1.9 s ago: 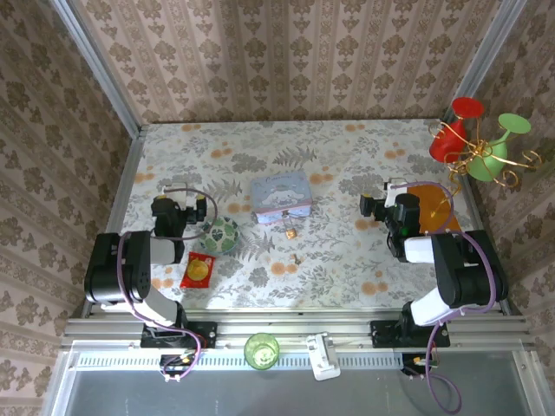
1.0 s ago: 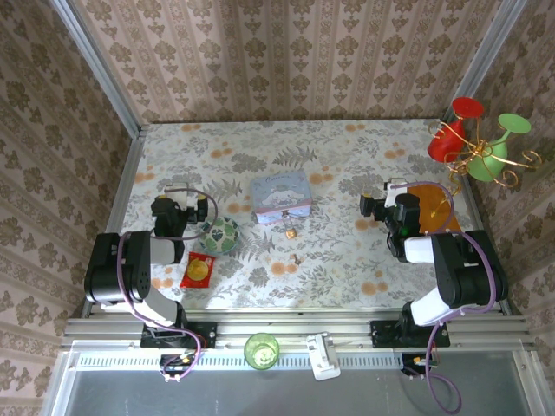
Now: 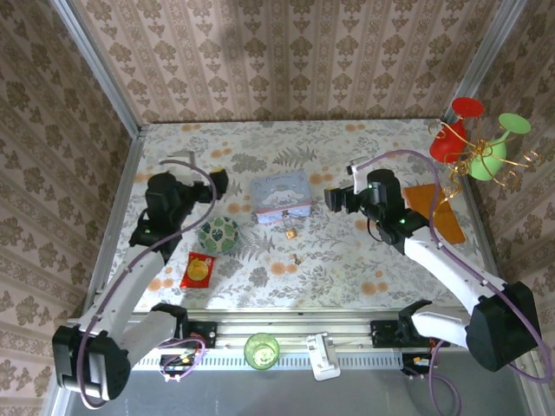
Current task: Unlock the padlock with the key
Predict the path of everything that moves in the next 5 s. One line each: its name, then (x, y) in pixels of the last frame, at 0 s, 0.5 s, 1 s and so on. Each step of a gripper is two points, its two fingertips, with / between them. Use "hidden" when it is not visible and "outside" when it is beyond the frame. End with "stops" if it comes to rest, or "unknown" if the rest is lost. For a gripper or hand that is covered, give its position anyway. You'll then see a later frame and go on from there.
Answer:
small metal key: (297, 259) hidden hidden hidden hidden (302, 244) hidden hidden hidden hidden hidden
robot's left gripper: (189, 168)/(220, 169) (244, 205)/(269, 206) (251, 225)/(275, 224) (247, 230)/(271, 228) (249, 230)/(270, 227) (265, 234)/(282, 230) (254, 231)/(273, 228) (250, 230)/(269, 226) stops
robot's right gripper: (330, 189)/(358, 180) (300, 248)/(319, 237) (296, 262)/(307, 256) (298, 262)/(305, 259) (301, 260)/(301, 260) (308, 255)/(308, 255) (295, 242)/(303, 237) (291, 239)/(299, 234) (290, 242)/(297, 238) (294, 261)/(300, 257) (310, 258)/(318, 256)

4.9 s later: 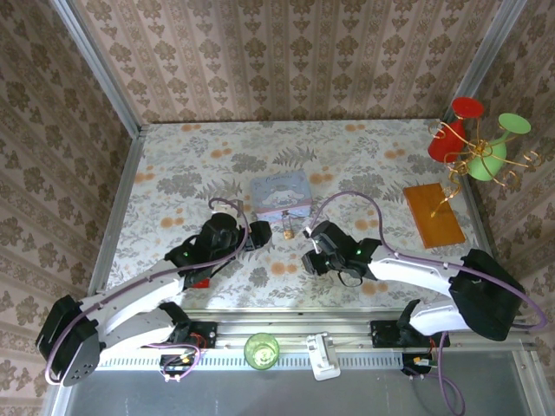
small metal key: hidden hidden hidden hidden hidden (305, 267) hidden hidden hidden (304, 240) (299, 238)
robot's left gripper: (250, 229)/(268, 226) (249, 230)/(268, 228) (247, 230)/(265, 227) (245, 229)/(264, 226) (246, 231)/(264, 228) (250, 233)/(268, 230) (258, 234)/(276, 232) (253, 229)/(271, 226) (252, 230)/(270, 226) (267, 229)/(281, 221) (279, 230)/(284, 217)
robot's right gripper: (307, 260)/(314, 257) (307, 265)/(320, 263) (298, 263)/(311, 260) (302, 263)/(308, 261) (303, 261)/(303, 261) (308, 264)/(308, 264) (299, 268)/(313, 264) (300, 274)/(310, 270) (305, 268)/(305, 268) (312, 249)/(312, 249) (299, 241)/(299, 241)

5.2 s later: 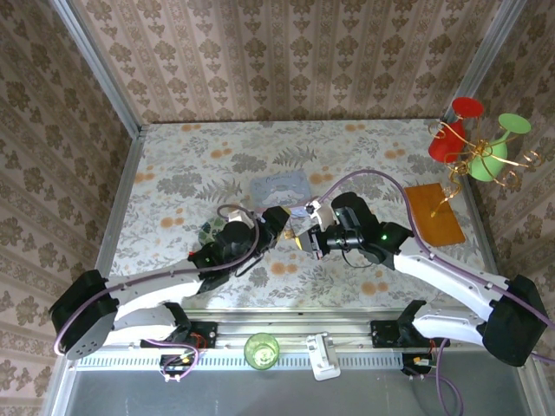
small metal key: (295, 237) (295, 236) (293, 239) (293, 238) (298, 225) (299, 219) (297, 220) stops
robot's left gripper: (284, 222)/(289, 211) (290, 225)/(293, 221) (292, 230)/(295, 227) (294, 229)/(294, 229) (294, 215)/(294, 215) (298, 209)/(298, 209) (297, 205)/(297, 205) (295, 204)/(295, 204) (297, 204)/(297, 204) (295, 205)/(295, 205) (291, 206)/(294, 208)
robot's right gripper: (297, 240)/(297, 240) (297, 241)/(297, 241) (296, 243)/(296, 243) (297, 241)/(297, 241) (306, 225)/(315, 219) (300, 222)/(302, 216) (298, 224)/(298, 221) stops

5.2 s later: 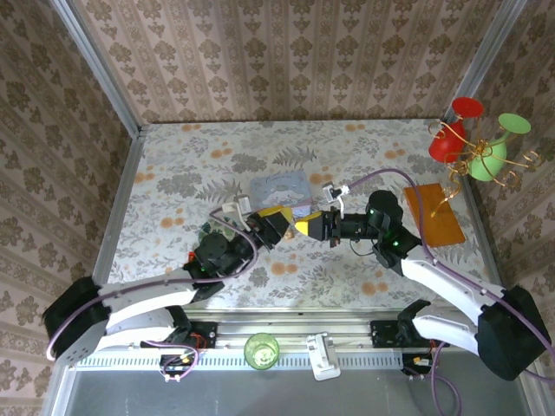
small metal key: (294, 223) (293, 226) (291, 230) (290, 231) hidden hidden hidden hidden (306, 235) (310, 235) (316, 234)
robot's left gripper: (282, 206)/(289, 208) (283, 213)/(292, 214) (284, 217)/(293, 219) (271, 214)/(279, 215) (283, 222)/(289, 224) (286, 222)/(286, 222) (288, 216)/(288, 216) (288, 216)/(291, 217) (264, 222)/(288, 219) (272, 231)/(294, 226) (278, 230)/(295, 224)
robot's right gripper: (297, 225)/(297, 225) (297, 231)/(297, 231) (294, 233)/(294, 233) (292, 234)/(292, 234) (290, 235)/(290, 235) (288, 235)/(289, 233) (286, 229)/(287, 227) (290, 228)/(290, 228) (304, 238)/(304, 238) (313, 242)/(313, 242) (318, 238)/(318, 238)

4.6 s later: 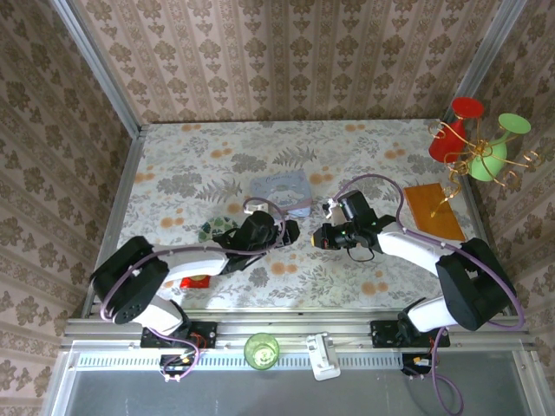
small metal key: (310, 235) (318, 234) (321, 234) (321, 236) (321, 237) (319, 233) hidden hidden hidden hidden hidden
robot's left gripper: (273, 231)/(294, 226) (280, 229)/(296, 224) (290, 228)/(298, 224) (293, 228)/(302, 224) (296, 224)/(305, 218) (296, 224)/(297, 223) (293, 226)/(297, 224) (295, 224)/(300, 221) (294, 223)/(302, 218) (294, 221)/(303, 215) (298, 217)/(300, 216)
robot's right gripper: (313, 241)/(313, 241) (321, 235)/(321, 235) (325, 241)/(325, 241) (323, 238)/(323, 238) (325, 240)/(325, 240) (325, 240)/(325, 240) (320, 228)/(320, 228) (332, 210)/(332, 210) (318, 182)/(318, 182) (315, 193)/(315, 193) (317, 199)/(317, 199)

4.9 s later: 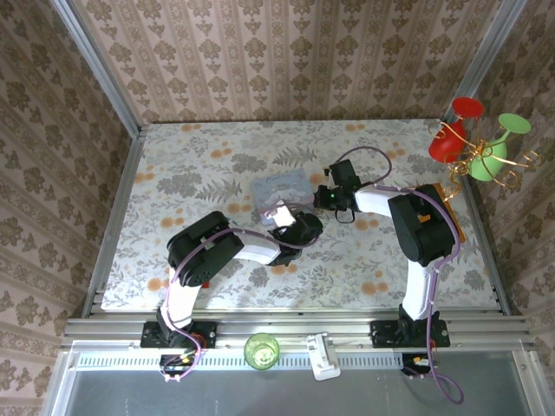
light blue tin box: (284, 196) (284, 194) (284, 192) (286, 191) (290, 192) (296, 196) stops
robot's right gripper: (316, 201)/(316, 201) (323, 203)/(323, 203) (322, 230)/(322, 230) (312, 230)/(312, 230) (314, 228)/(314, 228) (312, 226)/(312, 226) (311, 226)/(311, 226) (308, 229)/(308, 229) (309, 236)/(309, 236) (314, 235)/(314, 235) (310, 235)/(310, 235)

